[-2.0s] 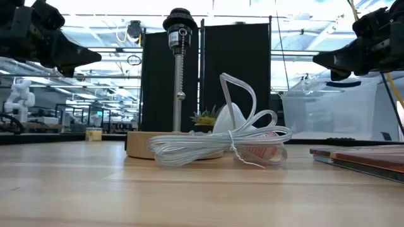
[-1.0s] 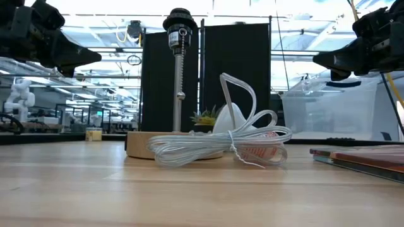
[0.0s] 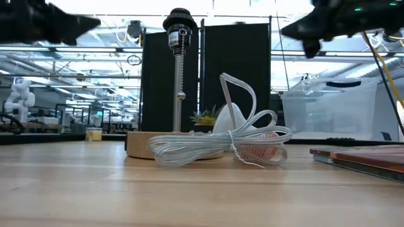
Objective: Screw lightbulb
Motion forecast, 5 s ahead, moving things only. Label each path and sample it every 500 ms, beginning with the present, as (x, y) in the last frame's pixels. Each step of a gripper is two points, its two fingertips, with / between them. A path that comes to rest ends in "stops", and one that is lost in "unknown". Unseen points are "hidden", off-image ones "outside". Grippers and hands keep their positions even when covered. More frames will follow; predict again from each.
white lightbulb: (237, 125) (237, 125) (237, 125) (237, 125) (237, 125) (237, 125) (235, 123) (230, 99) (227, 41) hidden hidden
robot's left gripper: (101, 20)/(101, 20) (96, 1)/(96, 1) (109, 15)/(108, 14) (132, 39)/(132, 36) (147, 35)/(147, 32) (147, 32)/(147, 29) (147, 30)/(147, 27) (148, 33)/(147, 31) stops
robot's right gripper: (278, 34)/(278, 34) (238, 50)/(238, 50) (238, 70)/(239, 72) (255, 82)/(254, 87) (256, 118)/(253, 122) (245, 137)/(246, 138) (239, 143)/(240, 143) (232, 121)/(233, 122) (226, 53)/(228, 57) outside/(211, 8) outside

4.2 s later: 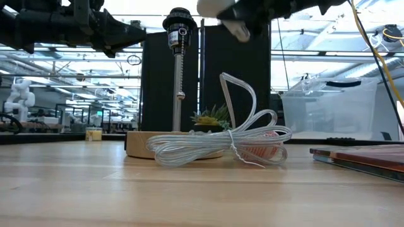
white lightbulb: (223, 10) hidden hidden hidden (181, 1) stops
robot's left gripper: (148, 36)/(147, 34) (148, 33)/(147, 31) (148, 33)/(147, 31) (148, 34)/(147, 32) (148, 34)/(147, 32) (148, 34)/(147, 32) (149, 13)/(148, 10) outside outside outside outside
robot's right gripper: (217, 16)/(218, 24) outside outside outside outside outside outside outside outside outside/(160, 8) outside/(161, 5)

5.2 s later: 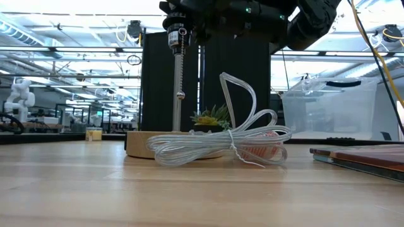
white lightbulb: (179, 1) (179, 1) (179, 1) (181, 2) (182, 2) (184, 2) (186, 2) stops
robot's right gripper: outside/(161, 5) outside/(161, 4) outside/(161, 4) outside outside/(183, 2) outside/(201, 8) outside outside outside/(212, 3) stops

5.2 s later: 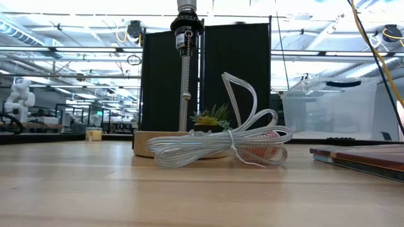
robot's right gripper: outside outside outside outside outside outside/(211, 1) outside/(204, 5) outside/(191, 9) outside stops

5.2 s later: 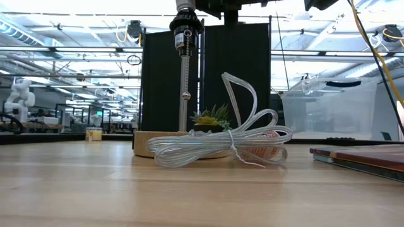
robot's right gripper: outside/(181, 1) outside/(184, 2) (182, 1)/(188, 12) (185, 3)/(190, 14) (184, 4)/(189, 14) (184, 3)/(189, 13) outside/(188, 10) outside/(189, 9) outside/(190, 7) (185, 1)/(190, 9) (185, 2)/(190, 10)

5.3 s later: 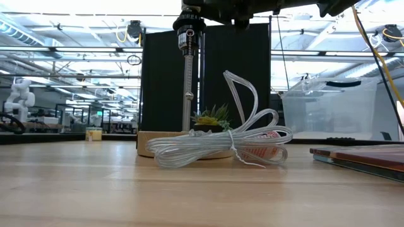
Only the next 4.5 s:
robot's left gripper: outside outside outside outside outside (182, 0)/(182, 0) (181, 4)/(181, 4) stops

